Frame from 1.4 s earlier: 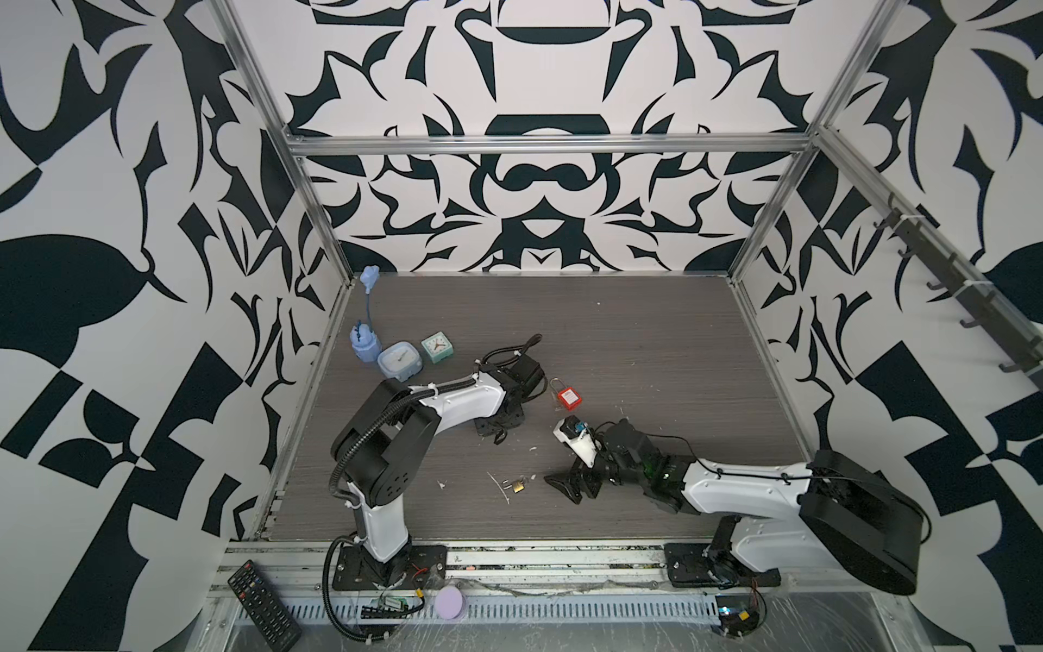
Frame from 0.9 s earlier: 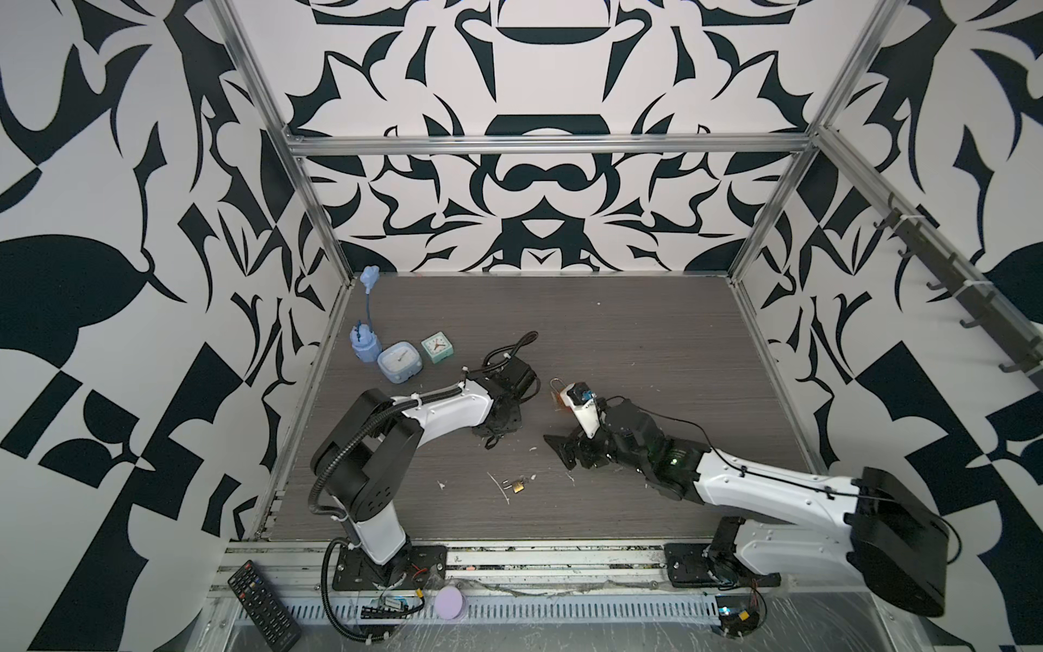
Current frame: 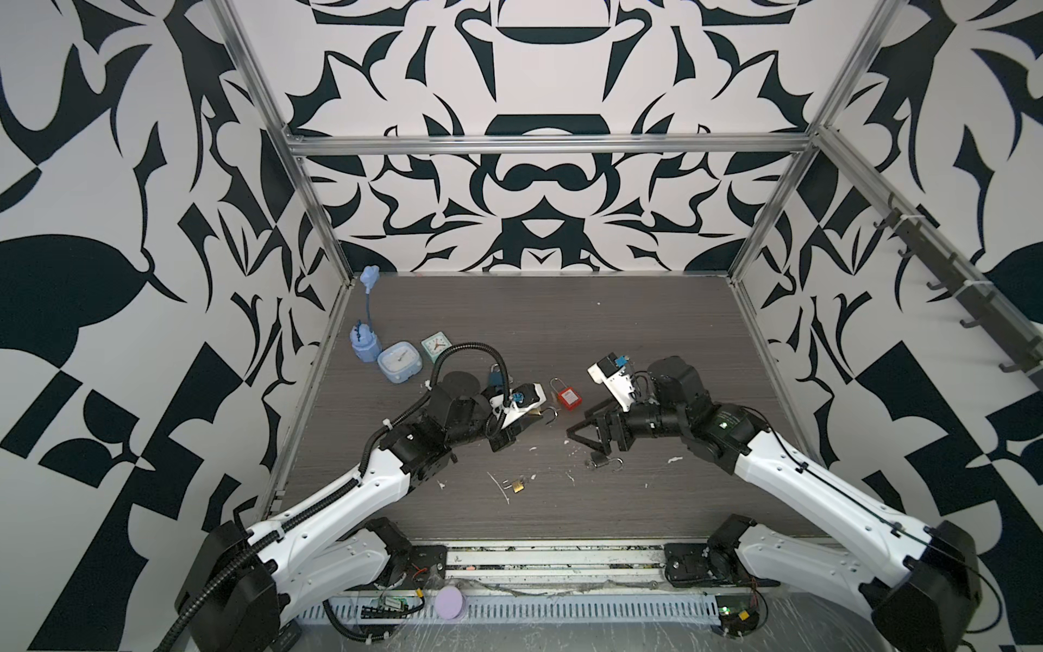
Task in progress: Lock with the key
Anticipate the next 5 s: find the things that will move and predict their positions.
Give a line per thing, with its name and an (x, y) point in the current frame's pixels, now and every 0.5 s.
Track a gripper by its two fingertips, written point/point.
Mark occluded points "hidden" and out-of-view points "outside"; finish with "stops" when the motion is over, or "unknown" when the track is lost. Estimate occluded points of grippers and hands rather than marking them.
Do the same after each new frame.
robot's right gripper: (568, 433)/(585, 416) (560, 425)/(572, 414) (556, 406)/(569, 396) (561, 401)/(571, 396) (557, 411)/(563, 409) (555, 415)/(558, 414) (553, 414)/(554, 413) (552, 411)/(553, 411) (548, 415)/(550, 415) (543, 414)/(544, 414) (552, 401)/(554, 400)

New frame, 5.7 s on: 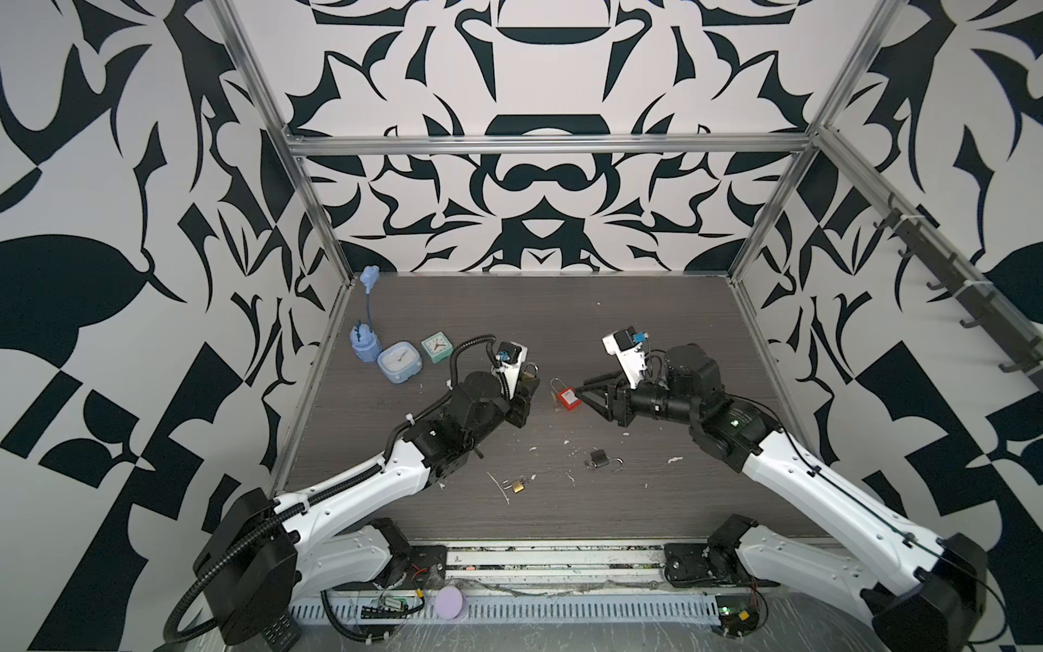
robot's left gripper: (522, 373)/(536, 379) (511, 370)/(521, 362) (517, 380)/(526, 371) (517, 380)/(526, 370) (517, 381)/(526, 371) (515, 380)/(524, 370) (479, 362)/(487, 351) (502, 383)/(515, 378) (520, 423)/(533, 427) (522, 430)/(534, 437) (519, 427)/(538, 438)
robot's right gripper: (576, 391)/(585, 384) (561, 394)/(569, 390) (537, 388)/(543, 386) (529, 387)/(534, 385) (528, 385)/(529, 385) (528, 385)/(529, 385) (537, 415)/(538, 415) (556, 411)/(556, 411) (570, 421)/(570, 421) stops

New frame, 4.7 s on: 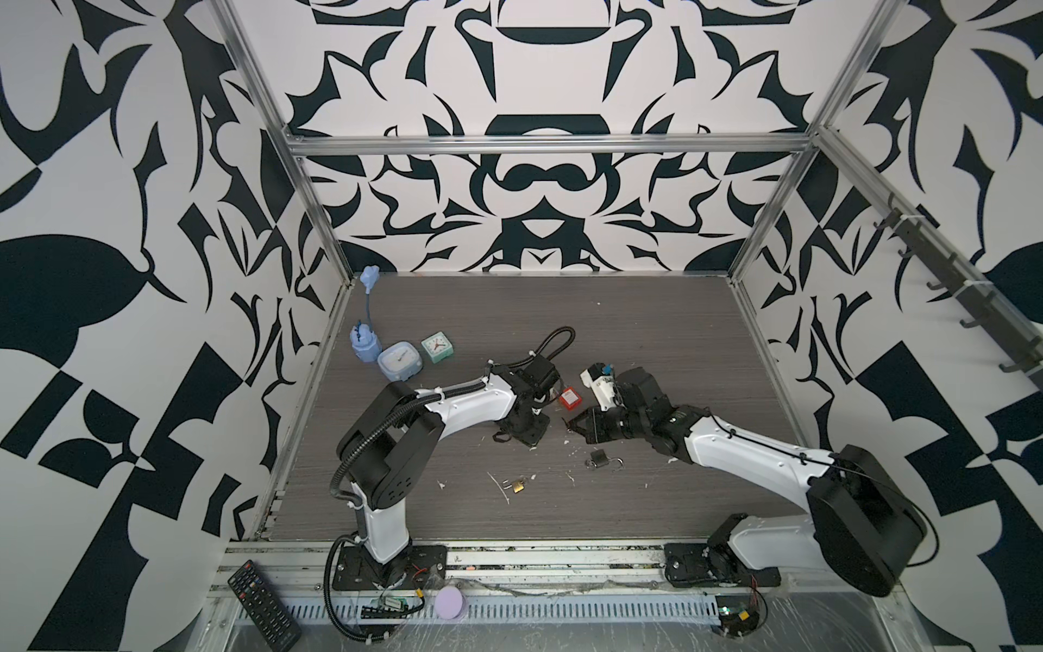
robot's left gripper: (521, 431)/(534, 438) (518, 424)/(539, 436) (456, 368)/(500, 370) (433, 385)/(473, 376) (434, 384)/(474, 376) (432, 387)/(472, 378) (446, 406)/(486, 397) (478, 491)/(519, 469) (500, 507)/(525, 470) (512, 490)/(529, 455) (499, 469)/(513, 439)
robot's right gripper: (569, 425)/(570, 425) (569, 425)/(570, 425) (568, 435)/(568, 435) (548, 437)/(549, 437) (540, 436)/(541, 436) (538, 427)/(551, 427) (551, 423)/(576, 414) (562, 460)/(589, 440) (569, 460)/(597, 436) stops

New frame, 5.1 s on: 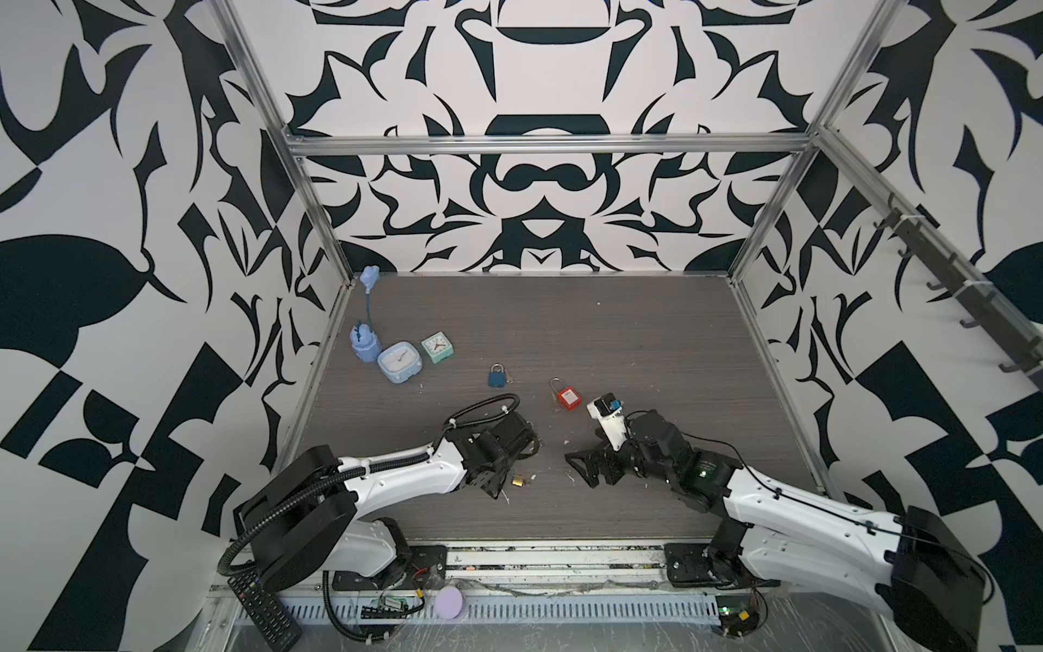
small brass padlock with key: (518, 482) hidden hidden hidden hidden hidden hidden hidden (539, 434) hidden hidden
robot's left gripper: (494, 470)/(512, 441) (506, 487)/(526, 460) (515, 492)/(529, 465) (512, 497)/(524, 475) (514, 495)/(523, 477) (513, 491)/(520, 477) (517, 486)/(521, 478) (518, 422)/(526, 419) (535, 421)/(539, 430) (544, 427)/(546, 439) (546, 432)/(547, 443)
robot's right gripper: (567, 456)/(595, 433) (567, 458)/(595, 435) (567, 479)/(588, 448) (568, 508)/(584, 472) (567, 508)/(583, 472) (566, 507)/(582, 471) (565, 499)/(582, 463) (578, 443)/(608, 411) (569, 439)/(591, 405) (555, 456)/(567, 425) (552, 444)/(564, 418)

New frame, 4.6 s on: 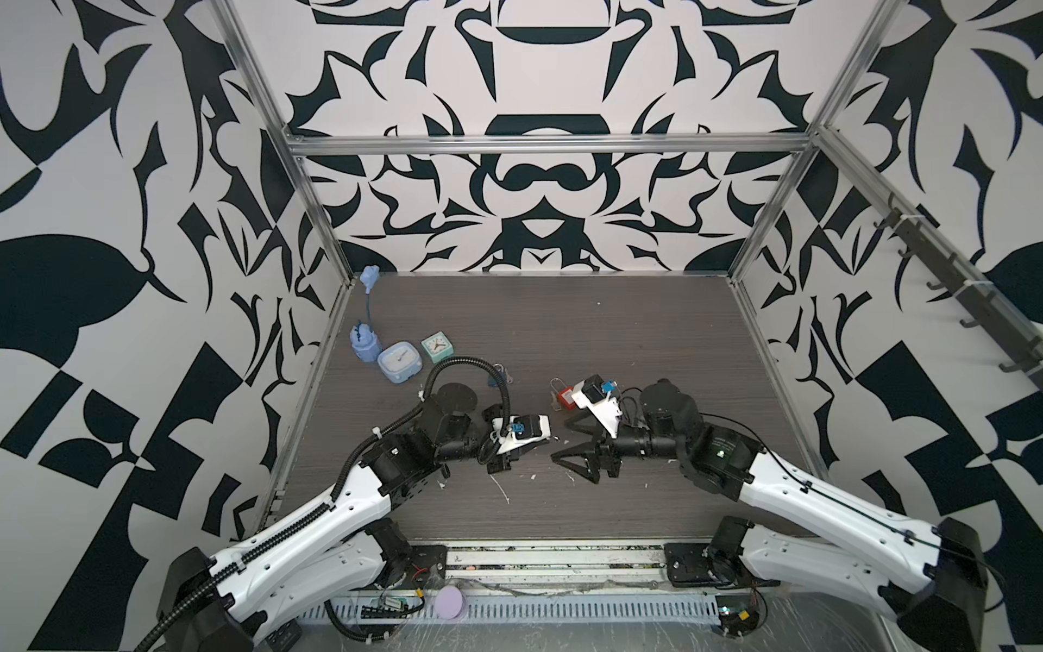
robot's left gripper: (545, 429)/(547, 440) (546, 433)/(547, 444) (547, 433)/(548, 444) (544, 417)/(546, 428) (540, 412)/(543, 422) stops
robot's right gripper: (553, 456)/(565, 425) (552, 443)/(564, 418) (554, 439)/(565, 416) (566, 413)/(577, 405) (569, 396)/(578, 404) (561, 395)/(568, 405) (553, 401)/(559, 408) (552, 398)/(555, 402) (556, 400)/(556, 401) stops

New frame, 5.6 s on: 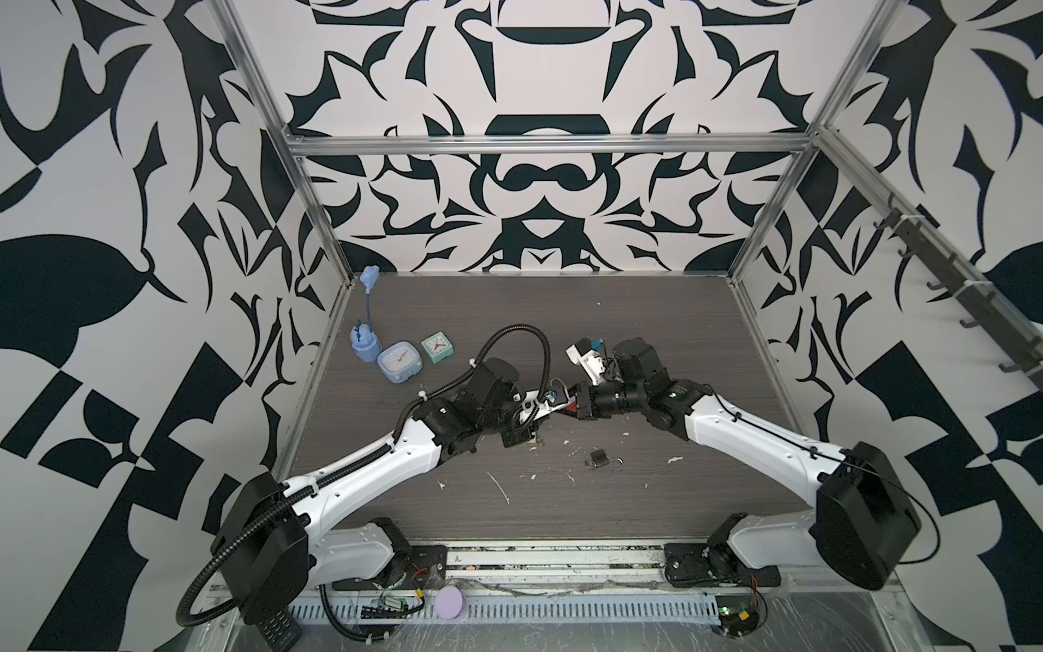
robot's left gripper: (545, 407)/(548, 416) (544, 405)/(547, 415) (543, 404)/(546, 413) (540, 402)/(544, 410) (538, 397)/(543, 405) (539, 399)/(544, 407) (530, 396)/(536, 403) (514, 368)/(521, 367) (500, 396)/(503, 389) stops
robot's right gripper: (549, 407)/(550, 407) (547, 405)/(548, 405) (545, 405)/(545, 405) (542, 403)/(542, 403) (539, 398)/(540, 398) (542, 397)/(545, 397) (568, 364)/(578, 360) (570, 390)/(579, 384) (536, 407)/(543, 403) (514, 402)/(521, 399) (505, 406)/(509, 404)

